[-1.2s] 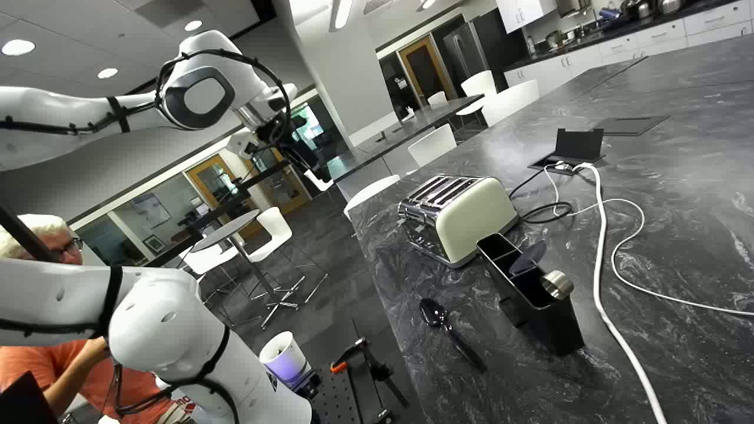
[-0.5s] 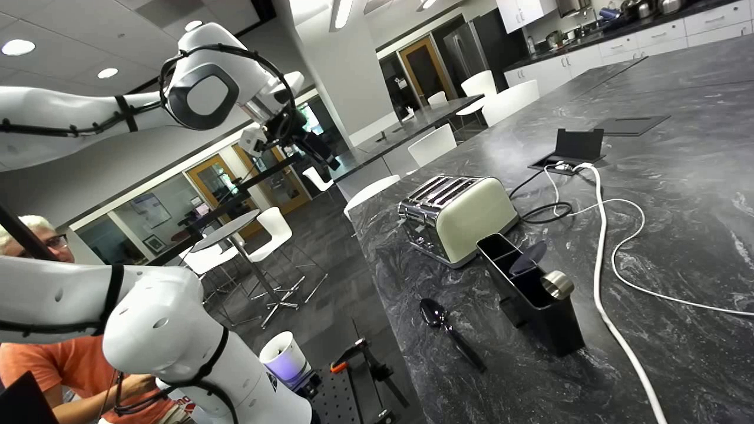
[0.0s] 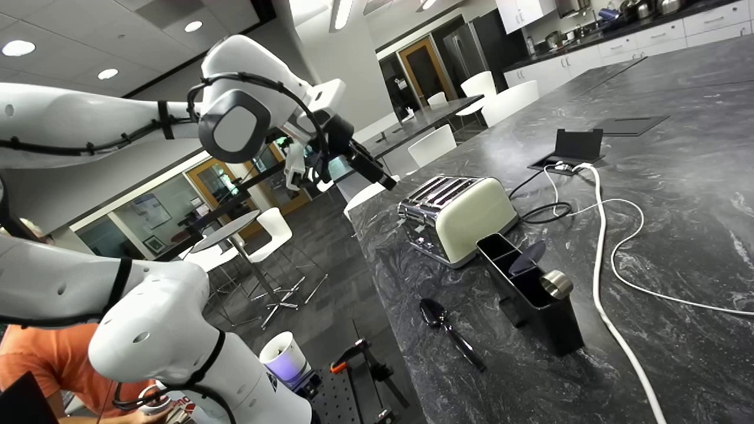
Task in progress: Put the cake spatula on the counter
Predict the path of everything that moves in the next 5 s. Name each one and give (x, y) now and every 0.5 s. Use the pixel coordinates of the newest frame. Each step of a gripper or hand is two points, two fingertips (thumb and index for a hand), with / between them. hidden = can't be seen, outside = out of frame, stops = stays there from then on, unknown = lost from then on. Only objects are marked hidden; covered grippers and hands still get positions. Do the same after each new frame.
clear plastic cake spatula: (536, 286) (536, 286) (536, 286) (536, 286) (536, 286) (536, 286) (536, 286) (535, 284) (525, 271) (499, 258) (468, 246)
operator's hand: (155, 408)/(170, 412) outside outside outside outside outside outside outside (141, 395)/(152, 402) outside outside
gripper: (394, 186)/(381, 170) (433, 220)/(421, 195) (464, 257)/(456, 223) (477, 264)/(470, 226) (501, 263)/(491, 225) (523, 264)/(511, 226) (538, 254)/(530, 233) (537, 246)/(537, 245) (531, 233)/(530, 232) (495, 184)/(494, 183) (452, 169)/(451, 169)

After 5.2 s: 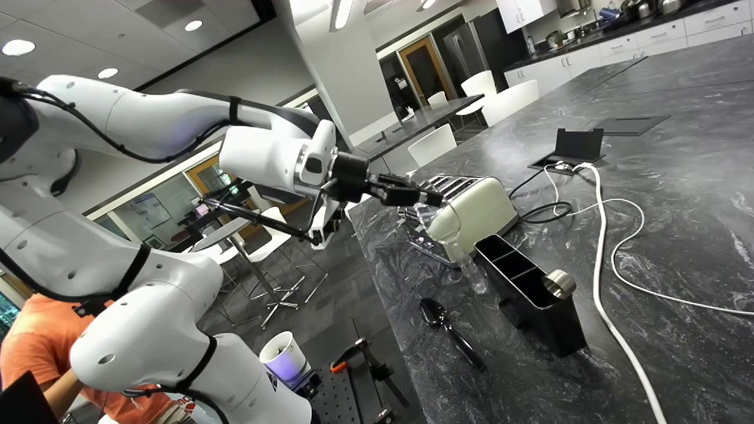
clear plastic cake spatula: (456, 241) (442, 307) (440, 347) (440, 369) (444, 373) (479, 381) (521, 369) (543, 370) (547, 381) (552, 382) (555, 380)
operator's hand: outside outside (153, 384)/(164, 391) (147, 378)/(158, 386) (163, 399)/(175, 406) (179, 402)/(190, 409) (175, 406)/(185, 414) (173, 408)/(183, 416) (157, 392)/(171, 406) (123, 375)/(140, 382) (102, 373)/(115, 380)
gripper: (441, 202)/(441, 202) (431, 260)/(430, 260) (437, 288)/(437, 288) (438, 321)/(438, 321) (440, 326)/(439, 327) (473, 340)/(472, 341) (505, 321)/(503, 322) (505, 337)/(504, 339) (515, 337)/(496, 360) (501, 330)/(464, 374) (485, 254)/(453, 307)

